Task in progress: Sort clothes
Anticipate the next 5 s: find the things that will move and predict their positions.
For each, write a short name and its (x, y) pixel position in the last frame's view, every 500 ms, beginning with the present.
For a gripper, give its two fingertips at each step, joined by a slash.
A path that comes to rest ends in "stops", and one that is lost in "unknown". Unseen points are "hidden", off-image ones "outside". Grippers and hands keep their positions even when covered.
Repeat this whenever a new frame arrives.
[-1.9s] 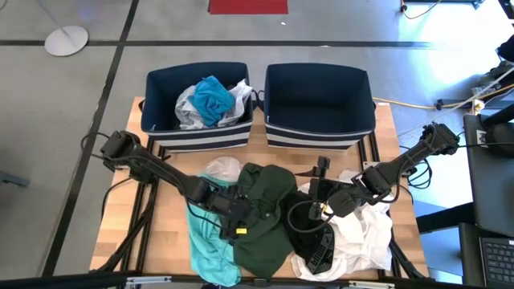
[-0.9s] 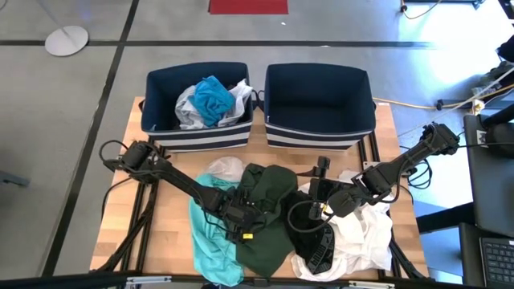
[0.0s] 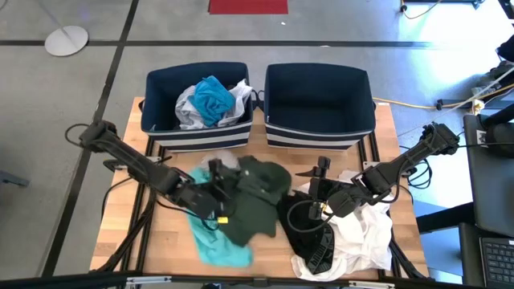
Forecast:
dark green garment: (254, 199) (243, 174) (243, 168) (242, 166) (241, 161) (240, 156) (237, 148) (218, 116) (200, 85) (200, 84) (206, 95)
turquoise and white garment: (220, 210) (227, 198) (228, 193) stops
robot's left gripper: (242, 183)/(242, 184) (233, 156)/(233, 157) (226, 140)/(227, 141) (227, 136)/(228, 138) (228, 138)/(229, 140) (228, 138)/(229, 140) (217, 122)/(219, 124) (188, 76)/(190, 77) (178, 45)/(180, 46) (196, 66)/(197, 67) (200, 96)/(201, 97)
robot's right gripper: (293, 190)/(295, 176) (293, 190)/(296, 176) (288, 197)/(291, 183) (268, 200)/(271, 186) (251, 187)/(254, 174) (249, 183)/(249, 181) (252, 190)/(252, 190) (252, 200)/(252, 200) stops

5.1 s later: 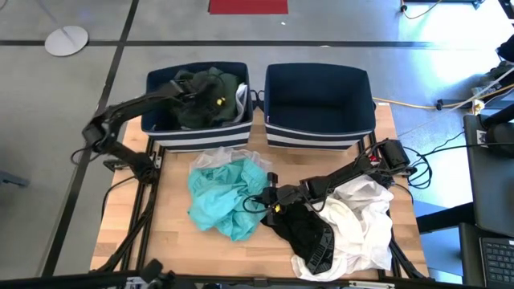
robot's left gripper: (201, 102)/(202, 103) (201, 110)/(204, 114) (197, 99)/(204, 105) (199, 102)/(205, 110) (211, 159)/(213, 169) (214, 197)/(214, 209) (222, 196)/(223, 207) (229, 193)/(230, 204) (232, 198)/(233, 208) (242, 200)/(242, 210) (244, 193)/(245, 198)

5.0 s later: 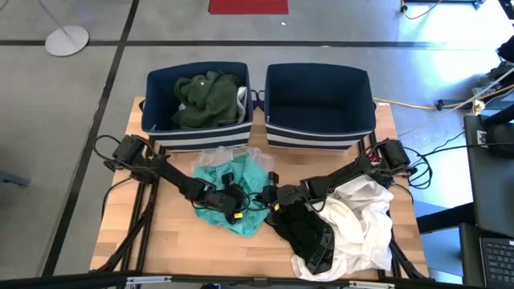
turquoise and white garment: (233, 190) (236, 192) (239, 193) (242, 195) (220, 136) (198, 78) (209, 89) (212, 96) (210, 99) (209, 102) (208, 103)
robot's left gripper: (244, 193)/(245, 198) (241, 216)/(241, 216) (239, 213)/(239, 213) (231, 174)/(231, 175) (207, 109)/(207, 109) (154, 39)/(155, 39) (193, 50)/(193, 50) (203, 93)/(204, 93) (202, 107)/(205, 111) (196, 91)/(202, 97) (207, 100)/(211, 109)
robot's right gripper: (253, 200)/(253, 199) (265, 204)/(265, 203) (284, 194)/(284, 193) stops

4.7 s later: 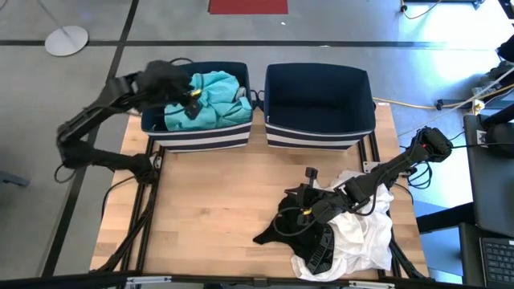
black garment: (300, 232) (300, 232) (300, 232) (300, 232) (300, 231) (299, 230) (291, 220) (283, 210) (272, 186) (273, 184) (274, 181)
white garment: (349, 228) (349, 228) (349, 228) (349, 228) (349, 227) (348, 226) (337, 224) (326, 222) (288, 218) (285, 216) (283, 213)
robot's left gripper: (194, 88)/(200, 94) (221, 122)/(223, 132) (234, 164)/(234, 175) (233, 170)/(232, 179) (232, 170)/(232, 179) (232, 169)/(232, 179) (232, 170)/(231, 180) (232, 170)/(231, 180) (232, 170)/(231, 180) (238, 188)/(235, 197) (253, 190)/(250, 198)
robot's right gripper: (285, 192)/(285, 191) (284, 199)/(284, 199) (285, 222)/(284, 207) (290, 233)/(290, 218) (292, 234)/(290, 221) (291, 222)/(289, 213) (288, 216)/(287, 214) (282, 198)/(282, 198) (279, 172)/(279, 171) (281, 162)/(281, 161) (281, 163)/(281, 162)

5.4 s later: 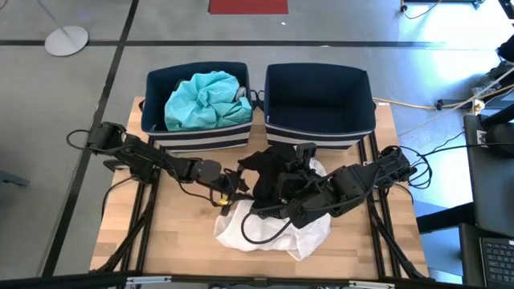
black garment: (275, 179) (283, 157) (294, 126) (295, 124) (293, 135) (289, 168) (287, 193) (284, 197) (282, 199) (281, 198) (285, 182)
white garment: (281, 210) (278, 202) (283, 188) (284, 184) (284, 184) (285, 186) (285, 188) stops
robot's left gripper: (258, 197)/(257, 199) (250, 192)/(250, 192) (236, 184)/(236, 184) (235, 183)/(235, 183) (238, 181)/(238, 181) (244, 192)/(243, 194) (228, 189)/(227, 199) (250, 177)/(248, 189) (268, 171)/(269, 182) (271, 189)/(270, 191) (261, 188)/(261, 189)
robot's right gripper: (281, 162)/(281, 161) (294, 132)/(294, 131) (313, 97)/(314, 96) (317, 75)/(318, 74) (296, 137)/(296, 135) (297, 178)/(298, 176) (297, 183)/(297, 181) (292, 188)/(293, 186) (289, 192)/(289, 191) (289, 192)/(289, 191) (293, 170)/(293, 168)

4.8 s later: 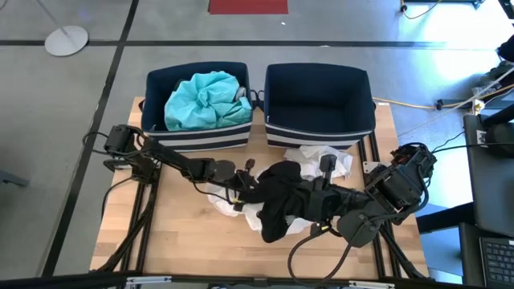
black garment: (281, 197) (289, 163) (296, 119) (312, 100) (309, 107) (308, 112) (308, 115) (308, 120) stops
robot's left gripper: (267, 192)/(267, 192) (254, 185)/(254, 185) (254, 185)/(254, 185) (253, 186)/(253, 186) (253, 186)/(253, 186) (253, 186)/(253, 186) (253, 185)/(253, 186) (240, 185)/(240, 185) stops
robot's right gripper: (289, 186)/(290, 185) (303, 148)/(304, 147) (313, 89)/(314, 88) (329, 53)/(330, 52) (314, 89)/(314, 88) (312, 109)/(313, 108) (311, 108)/(318, 101) (294, 134)/(301, 123) (307, 191)/(314, 181) (330, 178)/(338, 171) (319, 178)/(327, 174)

